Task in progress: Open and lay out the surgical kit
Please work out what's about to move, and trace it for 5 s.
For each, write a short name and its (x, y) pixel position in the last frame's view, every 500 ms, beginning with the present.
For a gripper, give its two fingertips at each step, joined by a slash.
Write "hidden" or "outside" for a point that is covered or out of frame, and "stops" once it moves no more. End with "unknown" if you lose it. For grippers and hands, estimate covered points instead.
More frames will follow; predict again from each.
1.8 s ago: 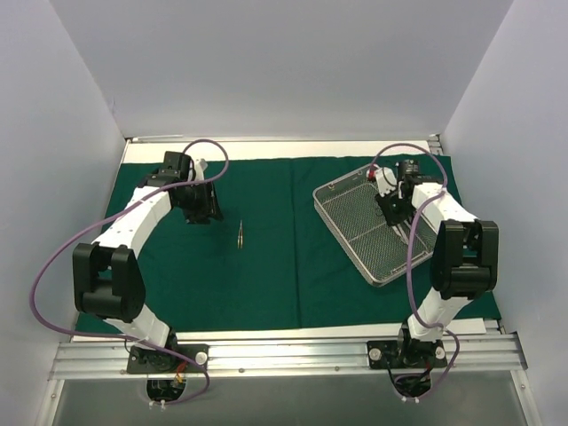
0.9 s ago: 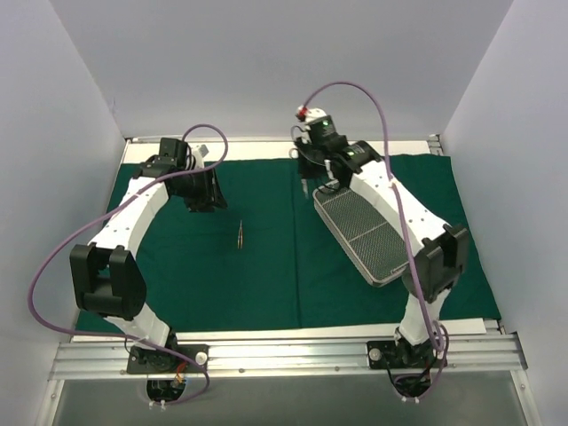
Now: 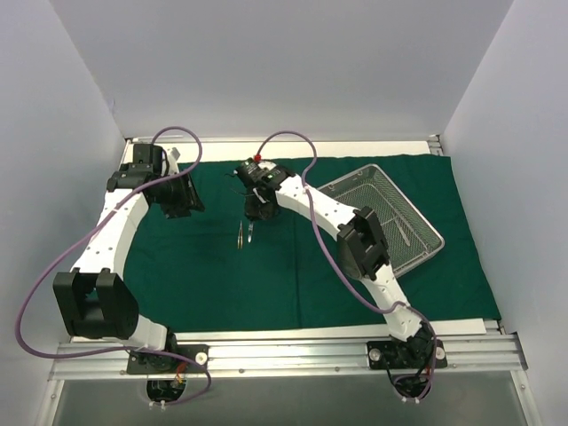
left gripper: (204, 209)/(190, 215) (204, 210)/(190, 217) (204, 211)/(190, 217) (203, 212)/(189, 218) (203, 212)/(189, 219) (204, 213)/(189, 220) (206, 214)/(190, 221) (208, 216)/(192, 223) stops
right gripper: (250, 219)/(254, 219) (256, 225)/(259, 225) (255, 226)/(259, 226) (254, 228)/(259, 228) (264, 226)/(271, 226) (327, 208)/(334, 208) (373, 199)/(381, 200) (383, 213)/(392, 213) (397, 227)/(405, 225) (396, 226)/(402, 224) (391, 223)/(396, 222)

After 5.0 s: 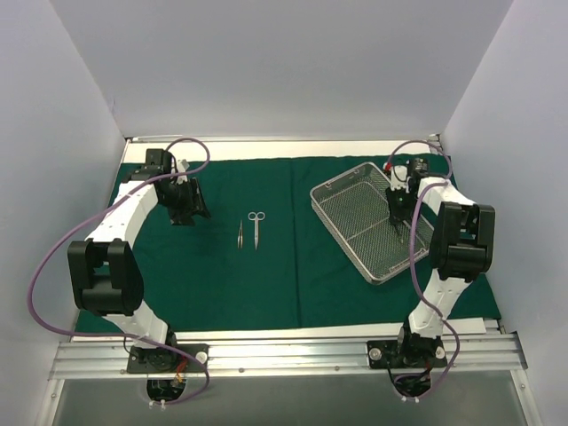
pointed steel tweezers: (396, 229) (393, 228) (389, 227) (386, 225) (377, 220) (371, 217) (371, 218) (371, 218) (369, 212) (362, 202) (314, 184)
left gripper: (210, 217)/(194, 224) (212, 216)/(197, 223) (213, 216)/(198, 223) (213, 216)/(198, 223) (217, 212)/(203, 220) (220, 210)/(206, 218) (221, 209)/(207, 217) (221, 209)/(207, 217) (224, 208)/(211, 216) (229, 207)/(217, 213) (246, 197)/(235, 204)
right gripper: (391, 223)/(396, 222) (386, 220)/(394, 218) (382, 218)/(391, 216) (381, 218)/(386, 217) (374, 212)/(379, 211) (367, 209)/(375, 208) (364, 214)/(375, 212) (367, 218)/(375, 217) (366, 211)/(370, 210) (360, 199)/(364, 198) (313, 182)/(316, 183)

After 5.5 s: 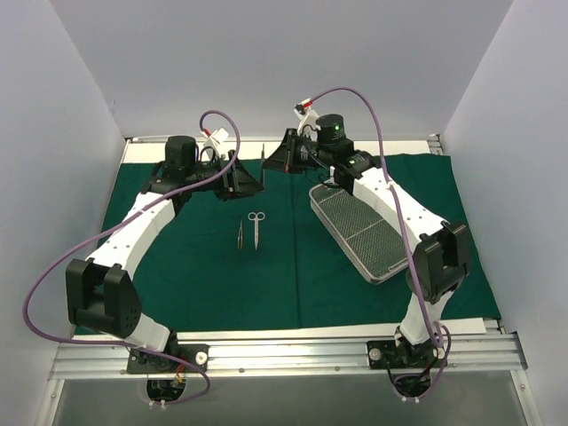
pointed steel tweezers: (263, 165) (256, 169) (253, 179) (228, 213) (226, 228) (226, 230) stops
left gripper: (264, 187)/(254, 194) (264, 186)/(255, 194) (254, 189)/(251, 193) (230, 221)/(227, 224) (227, 233)/(224, 236) (228, 236)/(225, 238) (229, 238)/(225, 240) (223, 229)/(217, 232) (217, 218)/(208, 222) stops
right gripper: (263, 164)/(264, 168) (256, 168)/(258, 172) (255, 168)/(257, 172) (277, 175)/(287, 179) (299, 181)/(311, 184) (299, 182)/(311, 185) (300, 183)/(313, 185) (326, 187)/(338, 187) (360, 195)/(372, 193) (377, 204)/(388, 203) (378, 208)/(388, 206)

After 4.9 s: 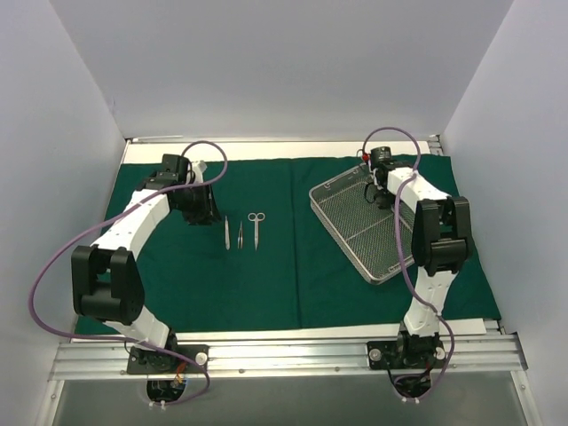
left gripper: (220, 219)/(211, 224) (222, 221)/(213, 226) (223, 223)/(214, 227) (223, 232)/(214, 236) (224, 232)/(215, 237) (224, 231)/(215, 235) stops
right gripper: (380, 208)/(389, 207) (375, 207)/(386, 205) (375, 204)/(386, 203) (380, 209)/(390, 208) (381, 217)/(391, 215) (384, 213)/(393, 212) (383, 207)/(393, 208) (386, 212)/(394, 213) (385, 214)/(394, 214) (389, 219)/(398, 216) (383, 219)/(392, 216)

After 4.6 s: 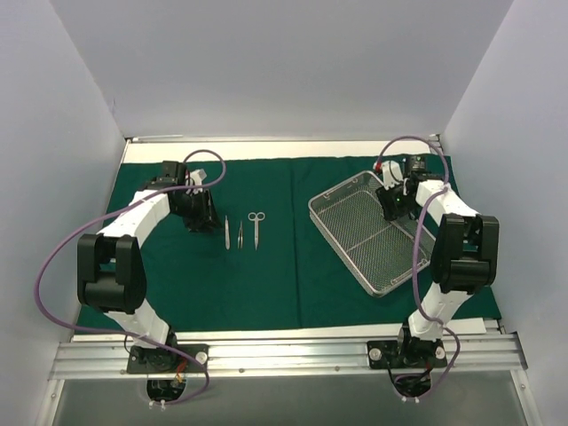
right gripper: (387, 220)/(396, 217) (381, 218)/(391, 215) stops

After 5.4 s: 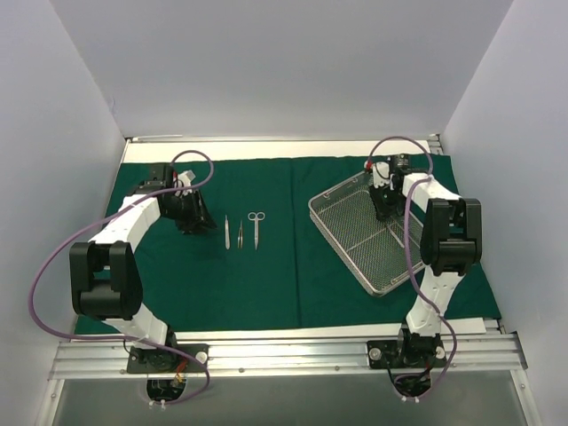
flat steel scalpel handle: (394, 234) (390, 234) (384, 234) (382, 234) (382, 234) (377, 232) (371, 230) (360, 210) (325, 191) (290, 190) (274, 193)
left gripper: (216, 226)/(207, 232) (215, 229)/(206, 234) (216, 229)/(208, 234) (217, 226)/(209, 232) (217, 226)/(209, 232) (218, 226)/(210, 233) (218, 226)/(210, 233) (222, 219)/(214, 226) (238, 203)/(230, 211) (257, 193)/(248, 200) (269, 191)/(260, 198)
right gripper: (380, 220)/(386, 218) (378, 218)/(384, 216) (376, 212)/(383, 210) (371, 210)/(382, 208) (369, 220)/(381, 217) (367, 220)/(376, 217) (363, 215)/(369, 214) (356, 192)/(360, 192) (325, 170)/(329, 171) (291, 168)/(294, 170) (273, 170)/(277, 172)

